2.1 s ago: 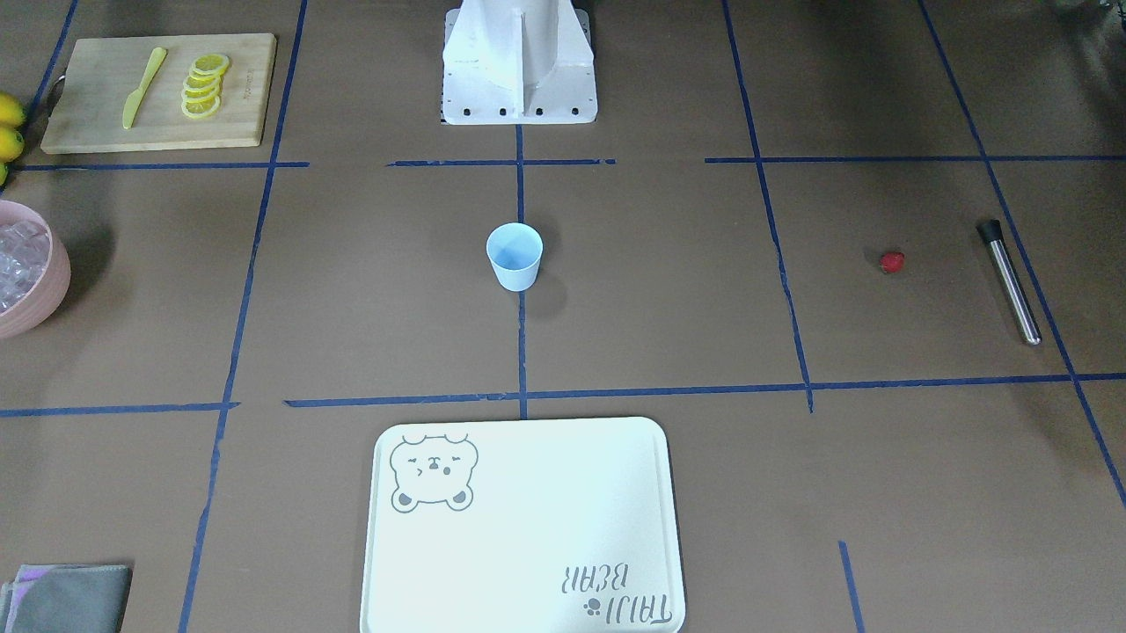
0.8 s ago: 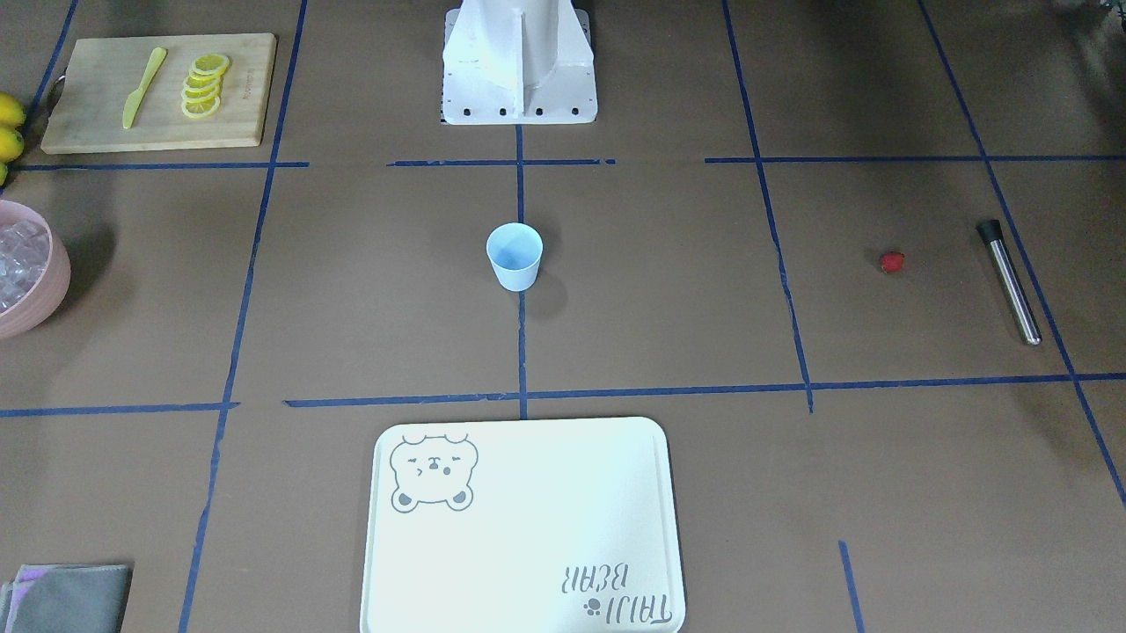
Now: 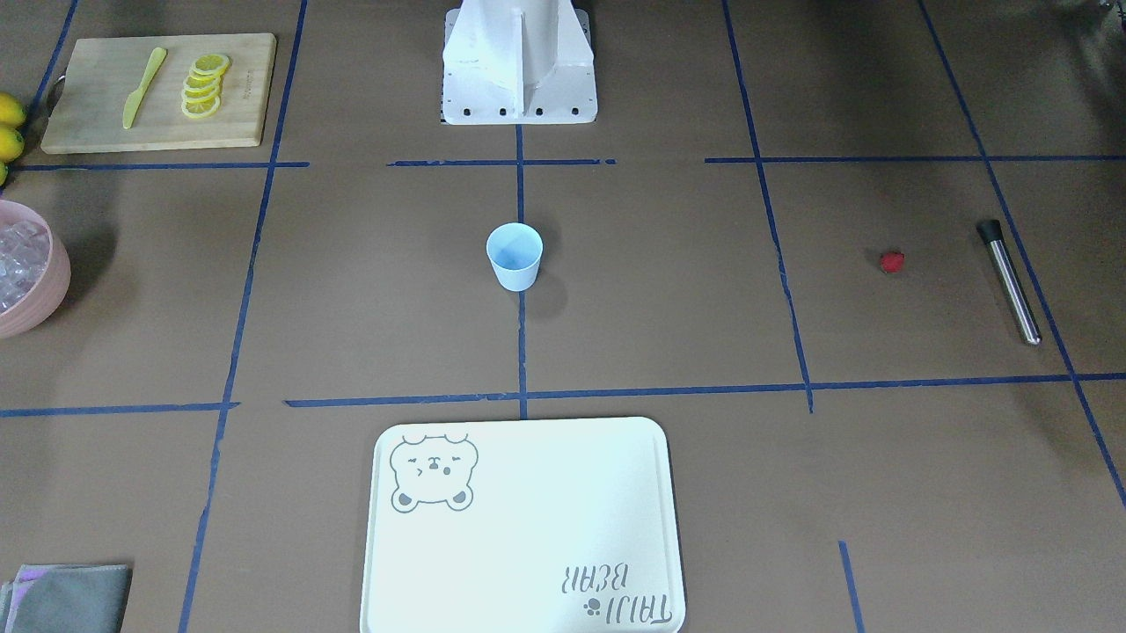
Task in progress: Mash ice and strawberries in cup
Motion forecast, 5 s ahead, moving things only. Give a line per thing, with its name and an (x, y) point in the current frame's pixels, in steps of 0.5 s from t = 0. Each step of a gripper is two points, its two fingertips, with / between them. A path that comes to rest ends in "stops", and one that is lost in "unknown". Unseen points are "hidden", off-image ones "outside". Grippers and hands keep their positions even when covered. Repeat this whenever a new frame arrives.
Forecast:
clear ice cube: hidden hidden hidden hidden (252, 247) (351, 242) (449, 236) (517, 239) (516, 262) stops
robot's right gripper: outside outside outside (57, 258)/(33, 264) (322, 234)/(301, 238) (474, 219)/(456, 223) (520, 233)/(503, 236) (525, 237)/(507, 240) (532, 236)/(499, 241) (530, 236)/(465, 245) (365, 226)/(287, 240)

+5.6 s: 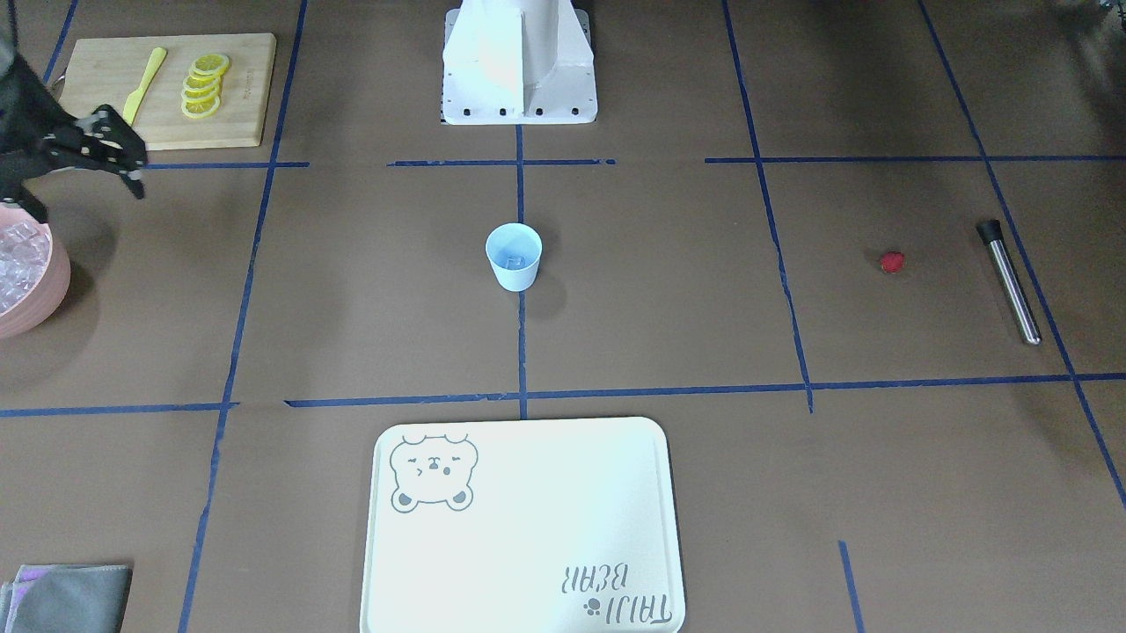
robot's right gripper: (116, 195)/(26, 217) outside outside outside outside outside outside stops

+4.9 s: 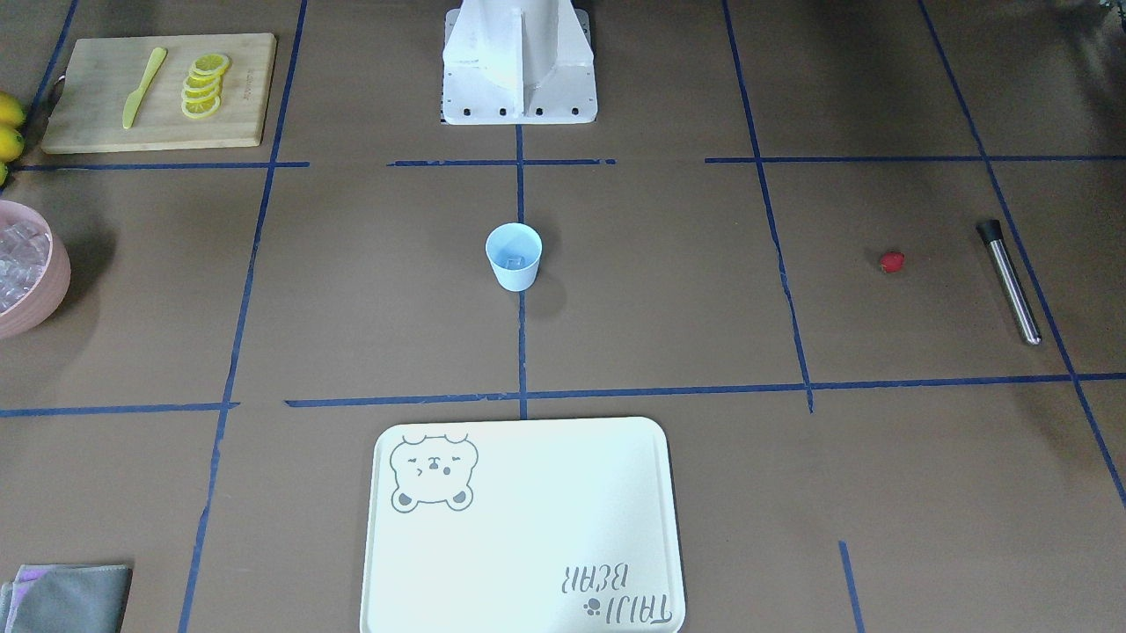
clear ice cube: hidden hidden hidden hidden hidden hidden hidden hidden (497, 227) (507, 236) (511, 245)
robot's right gripper: outside outside outside outside outside outside (242, 225)/(223, 230) (460, 221)/(444, 223) (505, 221)/(489, 223) (512, 234)/(497, 235) (518, 234)/(497, 236)

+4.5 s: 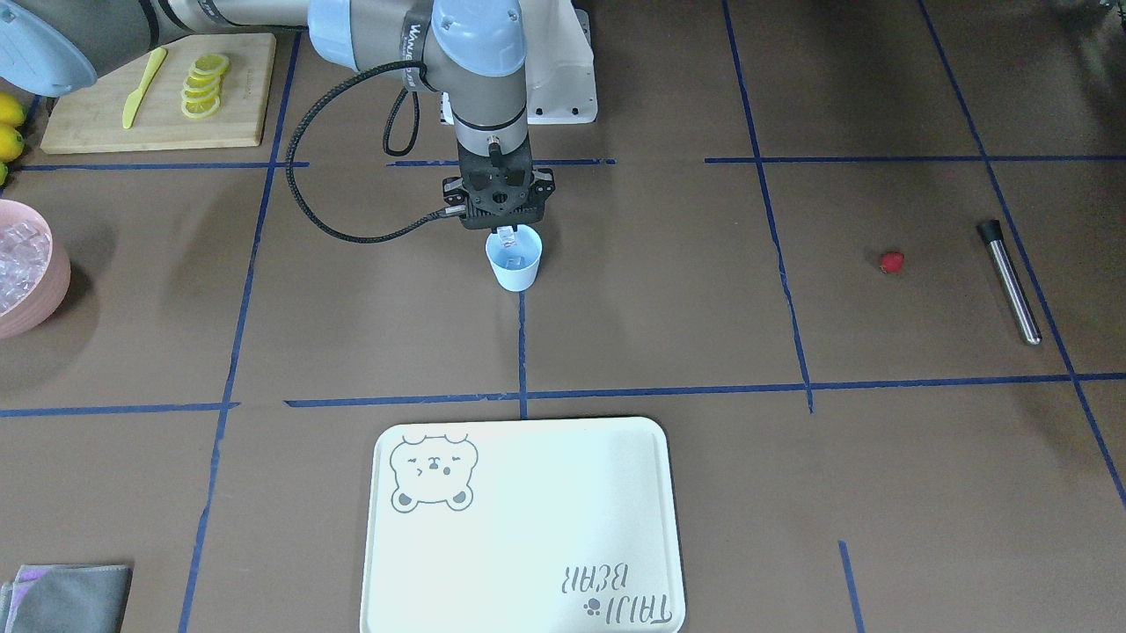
clear ice cube: (507, 236) (511, 244) (515, 253) stops
robot's left gripper: outside outside outside outside outside/(1110, 232) outside/(1077, 233) stops
robot's right gripper: (511, 233)/(496, 235) (517, 234)/(497, 236) (533, 229)/(481, 235) (443, 230)/(370, 236) (226, 226)/(140, 240) (23, 212)/outside outside outside (0, 254)/outside (11, 253)/outside (10, 253)/outside

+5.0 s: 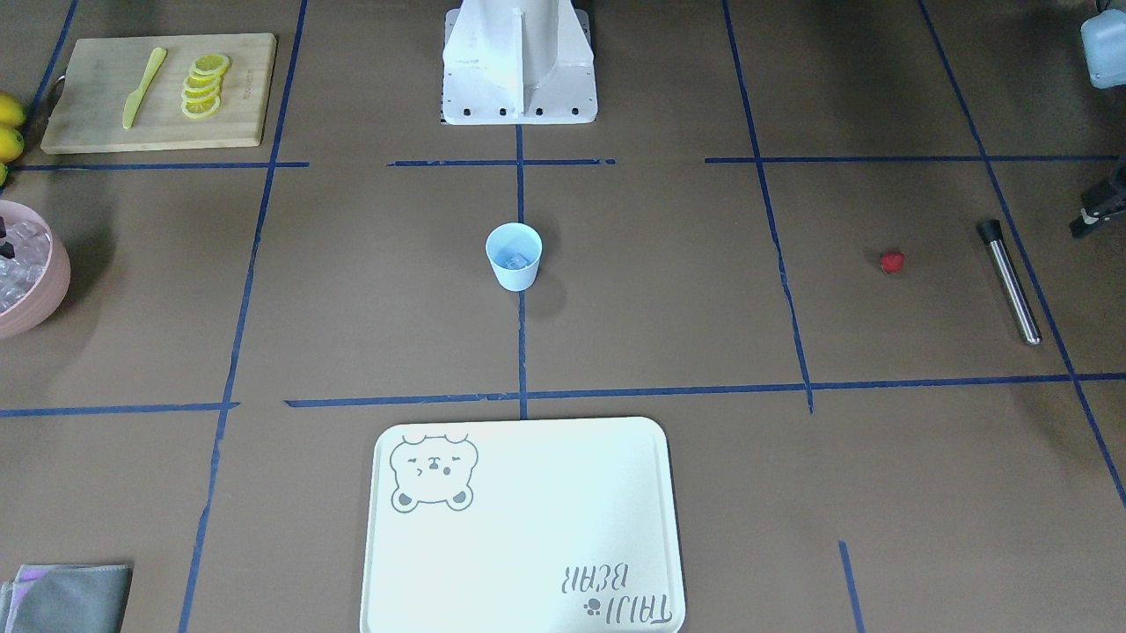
clear ice cube: hidden hidden hidden hidden hidden hidden hidden (371, 241) (430, 240) (504, 239) (510, 239)
robot's right gripper: (10, 253)/outside (16, 254)/outside (16, 255)/outside (11, 257)/outside (6, 259)/outside outside (85, 239)/(64, 245) (371, 237)/(353, 239) (484, 231)/(467, 232) (512, 237)/(495, 238) (517, 237)/(501, 238)

